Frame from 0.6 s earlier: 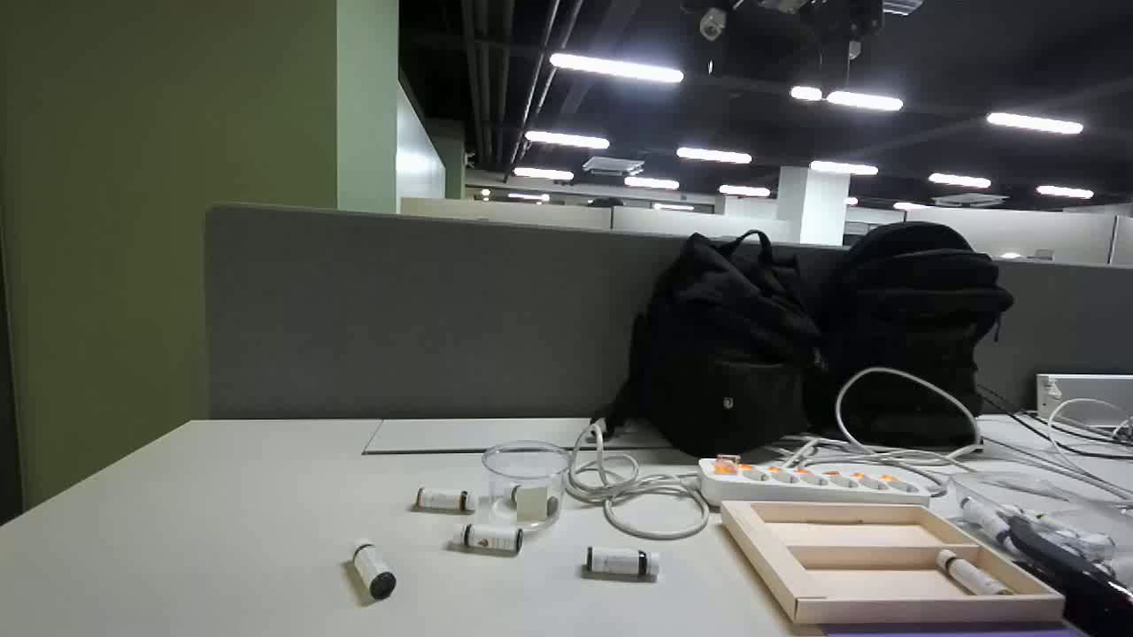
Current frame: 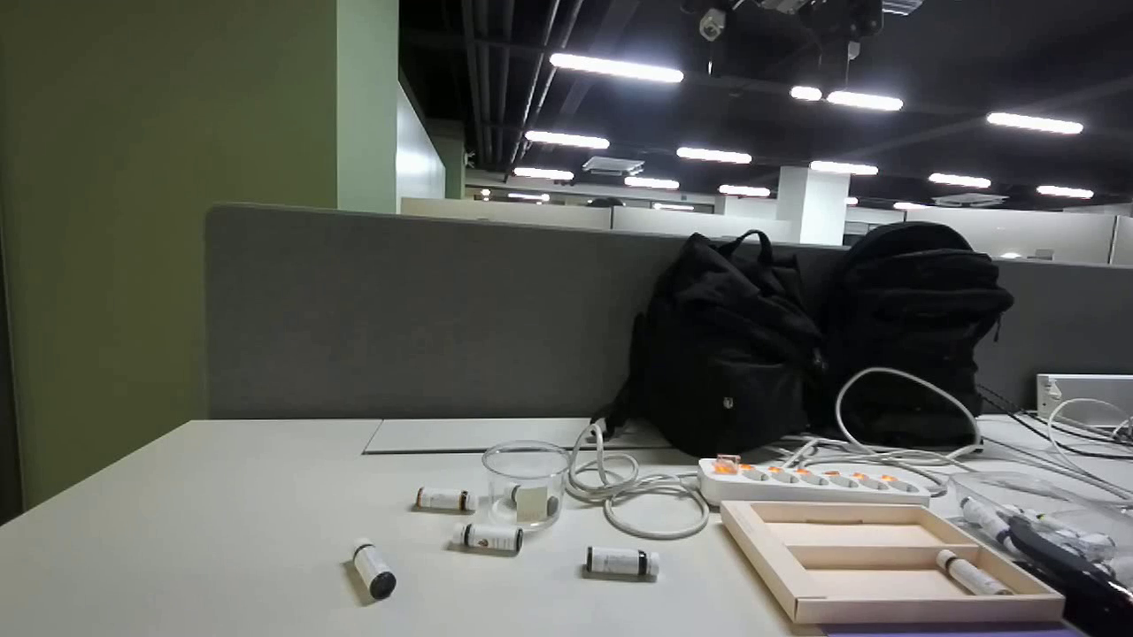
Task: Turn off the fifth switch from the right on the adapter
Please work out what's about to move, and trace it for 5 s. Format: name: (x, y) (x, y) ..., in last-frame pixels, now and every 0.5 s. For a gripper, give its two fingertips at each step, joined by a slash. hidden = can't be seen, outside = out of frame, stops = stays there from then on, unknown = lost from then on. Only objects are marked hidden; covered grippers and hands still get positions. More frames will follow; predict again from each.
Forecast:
black robot gripper: (712, 69)/(846, 81) (747, 150)/(847, 163) (782, 232)/(848, 244) (777, 248)/(840, 259) (774, 309)/(808, 321) (790, 391)/(804, 391) (794, 420)/(805, 420) (793, 438)/(803, 438) (787, 453)/(796, 453) (777, 466)/(786, 466) (774, 470)/(783, 470)

